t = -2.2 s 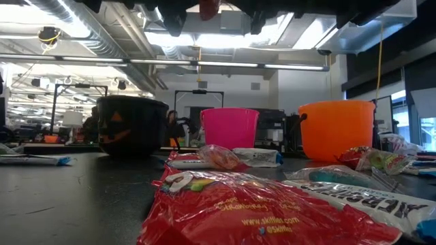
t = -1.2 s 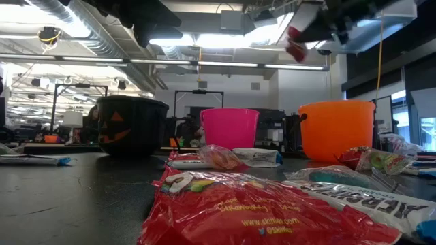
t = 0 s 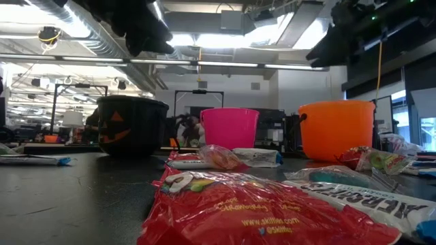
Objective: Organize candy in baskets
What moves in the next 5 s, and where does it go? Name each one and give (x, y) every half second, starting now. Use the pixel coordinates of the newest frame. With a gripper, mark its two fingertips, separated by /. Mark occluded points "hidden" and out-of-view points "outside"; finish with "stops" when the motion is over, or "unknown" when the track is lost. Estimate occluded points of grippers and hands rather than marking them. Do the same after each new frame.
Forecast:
red candy packet: (357, 157) (357, 157) (357, 157) (358, 159) (357, 152) (337, 105) (328, 73) (334, 74) hidden hidden hidden
left gripper: (174, 52)/(172, 38) (172, 55)/(170, 43) (170, 55)/(169, 44) (169, 53)/(168, 40) (169, 53)/(168, 39) (169, 53)/(168, 39) (169, 53)/(168, 39) (169, 53)/(168, 39) (169, 53)/(168, 39) (169, 53)/(168, 39) (158, 59)/(155, 46)
right gripper: (311, 66)/(306, 58) (332, 99)/(329, 93) (355, 136)/(351, 132) (362, 154)/(357, 151) (360, 147)/(356, 145) (339, 100)/(335, 97) (331, 68)/(328, 65) (338, 69)/(334, 67) (342, 73)/(337, 70) (319, 58)/(313, 52) (303, 57)/(299, 51)

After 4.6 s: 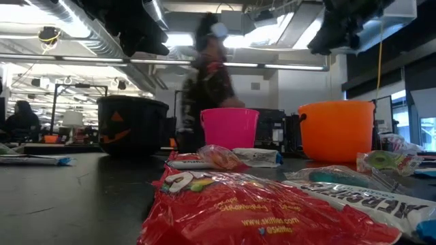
green gummy in clear wrapper: (5, 150) (5, 150) (5, 150) (5, 150) (5, 150) (5, 150) (9, 145) (15, 137) (21, 129) (119, 66) (187, 47)
left gripper: (169, 53)/(168, 39) (155, 60)/(151, 48) (110, 96)/(101, 88) (66, 131)/(50, 128) (39, 144)/(21, 143) (25, 141)/(6, 142) (24, 139)/(8, 141) (32, 138)/(21, 139) (41, 137)/(34, 137) (130, 66)/(128, 64) (193, 42)/(192, 38)
right gripper: (313, 54)/(307, 47) (300, 58)/(296, 52) (292, 57)/(289, 52) (285, 56)/(281, 52) (280, 52)/(277, 47) (279, 45)/(275, 40) (278, 42)/(275, 37) (278, 41)/(275, 37) (279, 41)/(275, 36) (265, 29)/(263, 25) (255, 22)/(255, 17)

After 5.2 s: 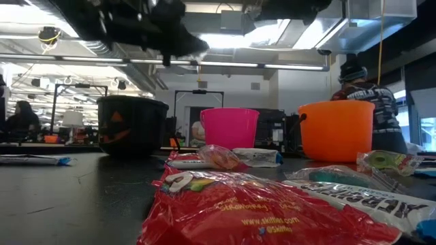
green gummy in clear wrapper: (202, 53) (223, 81) hidden hidden hidden hidden hidden hidden hidden hidden hidden
white Hershey's bar: (257, 157) (257, 157) (257, 157) (257, 157) (257, 157) (257, 156) (258, 156) (253, 129) (233, 86) (214, 42) (206, 20)
left gripper: (208, 48)/(208, 45) (229, 73)/(229, 70) (234, 80)/(237, 73) (201, 62)/(205, 54) (175, 51)/(176, 41) (159, 43)/(160, 32) (157, 35)/(156, 25) (154, 37)/(153, 25) (153, 36)/(152, 24) (152, 34)/(150, 23) (156, 32)/(153, 20)
right gripper: (255, 22)/(255, 17) (255, 22)/(254, 17) (264, 26)/(254, 19) (271, 53)/(266, 45) (274, 107)/(269, 103) (276, 150)/(269, 148) (275, 163)/(270, 161) (272, 138)/(268, 135) (250, 100)/(247, 96) (229, 62)/(226, 57) (216, 42)/(215, 38)

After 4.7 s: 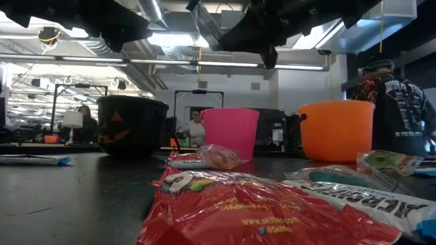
white Hershey's bar: (206, 24) (206, 17) (206, 10) (205, 15) (204, 20) (203, 22) (203, 20) (203, 17) (211, 22) (217, 25) (219, 27)
left gripper: (152, 34)/(150, 23) (159, 31)/(155, 19) (167, 29)/(159, 14) (176, 25)/(171, 10) (184, 21)/(182, 5) (190, 20)/(189, 4) (192, 26)/(190, 10) (193, 22)/(190, 5) (197, 26)/(198, 10) (207, 29)/(211, 14) (215, 32)/(220, 20)
right gripper: (220, 46)/(218, 42) (214, 39)/(213, 35) (208, 32)/(208, 29) (207, 38)/(207, 34) (206, 44)/(206, 40) (206, 46)/(206, 42) (206, 42)/(207, 38) (205, 38)/(206, 35) (213, 41)/(214, 37) stops

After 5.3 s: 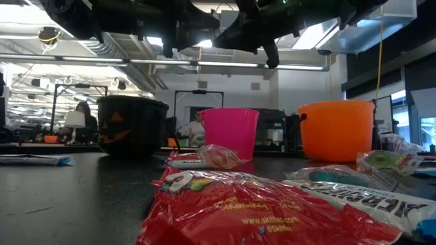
white Hershey's bar: (217, 29) (215, 27) (212, 26) (203, 27) (186, 27) (168, 31) (158, 34) stops
left gripper: (215, 32)/(220, 24) (217, 29)/(220, 23) (217, 26)/(218, 23) (207, 27)/(207, 24) (190, 27)/(190, 24) (172, 31)/(172, 27) (163, 34)/(163, 31) stops
right gripper: (213, 46)/(213, 42) (212, 47)/(210, 39) (216, 46)/(211, 33) (237, 38)/(229, 21) (247, 38)/(240, 24) (254, 33)/(247, 19) (264, 22)/(258, 10) (271, 15)/(265, 5) (267, 26)/(254, 20) (267, 26)/(254, 20) (263, 32)/(254, 21)

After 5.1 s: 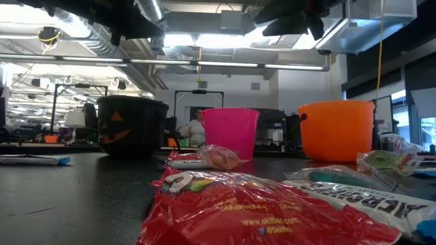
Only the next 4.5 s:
white Hershey's bar: (159, 35) (156, 39) (145, 66) hidden hidden hidden hidden hidden hidden hidden
left gripper: (163, 34)/(163, 31) (160, 39)/(160, 35) (149, 66)/(150, 63) (150, 52)/(151, 46) (151, 38)/(152, 30) (153, 24)/(153, 14) (127, 63)/(119, 59) (86, 97)/(62, 92) (61, 150)/(38, 146) (65, 163)/(35, 169)
right gripper: (262, 33)/(254, 22) (274, 8)/(270, 0) (275, 3)/(272, 0) outside outside outside outside outside outside outside

